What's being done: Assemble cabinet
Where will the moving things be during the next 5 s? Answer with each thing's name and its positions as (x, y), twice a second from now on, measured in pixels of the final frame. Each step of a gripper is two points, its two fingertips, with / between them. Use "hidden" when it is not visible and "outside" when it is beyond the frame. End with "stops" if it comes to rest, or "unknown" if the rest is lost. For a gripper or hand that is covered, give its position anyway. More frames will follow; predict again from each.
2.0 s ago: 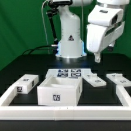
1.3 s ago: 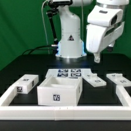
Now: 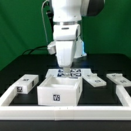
white cabinet body: (61, 90) (61, 90) (61, 90) (61, 90) (61, 90) (61, 90) (61, 90) (61, 90) (62, 89) (62, 89) (67, 90)
gripper: (68, 75)/(70, 67) (66, 77)/(70, 68) (67, 81)/(72, 72) (69, 85)/(75, 76) (70, 82)/(75, 74) (71, 83)/(77, 75) (72, 87)/(77, 78) (73, 86)/(76, 80) (74, 83)/(74, 82) (74, 83)/(74, 82) (74, 84)/(74, 83)

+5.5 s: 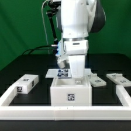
white cabinet body: (71, 91) (88, 91) (102, 94) (105, 96) stops
gripper: (77, 84)/(77, 84) (93, 85)/(93, 84) (105, 87)/(105, 87) (106, 88)/(106, 88) (106, 89)/(102, 84) (108, 73)/(104, 68) (115, 71)/(110, 68) (117, 73)/(110, 69) (121, 74)/(112, 70) (125, 76)/(115, 71) (122, 79)/(114, 75)

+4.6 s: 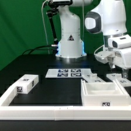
white cabinet door with handle: (119, 80) (119, 80) (119, 78) (116, 76) (109, 72) (105, 73) (104, 73) (105, 74) stops
gripper: (125, 77)/(115, 72) (121, 79)/(115, 75) (119, 77)/(118, 76) (117, 75)/(116, 74) (107, 69)/(106, 69) (104, 71)/(104, 70) (103, 72)/(103, 71) (104, 72)/(104, 72) stops

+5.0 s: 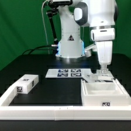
white cabinet door with handle: (105, 75) (105, 75) (105, 76) (105, 76) (105, 76) (106, 76) (107, 76) (107, 77) (107, 78) (107, 79) (108, 81)
gripper: (104, 73)/(104, 72) (105, 74)/(104, 73) (103, 74)/(102, 74) (105, 74)/(105, 73) (106, 74)/(106, 73) (105, 74)/(105, 74) (107, 74)/(107, 73) (106, 75)/(106, 74) (107, 76)/(106, 75) (107, 77)/(106, 77) (106, 78)/(106, 77)

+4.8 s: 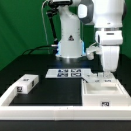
white cabinet door with handle: (107, 79) (109, 82) (110, 84) (111, 86) (112, 89) stops
gripper: (106, 77)/(106, 77) (107, 79)/(107, 79) (109, 82)/(108, 82) (110, 84)/(109, 83) (111, 87)/(111, 86) (113, 88)/(111, 85) (114, 77)/(109, 70) (106, 71)/(102, 65) (105, 71)/(98, 65) (102, 73)/(92, 66) (102, 72)/(91, 66)

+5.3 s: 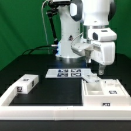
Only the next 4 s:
white cabinet door with handle: (94, 80) (94, 80) (94, 80) (94, 80) (94, 79) (93, 78) (91, 75) (93, 73) (94, 73)
gripper: (100, 74)/(90, 68) (99, 74)/(89, 68) (97, 77)/(87, 71) (97, 80)/(89, 74) (93, 78)/(91, 76) (93, 77)/(92, 77) (91, 72)/(91, 71) (91, 71)/(91, 70) (93, 70)/(93, 70)

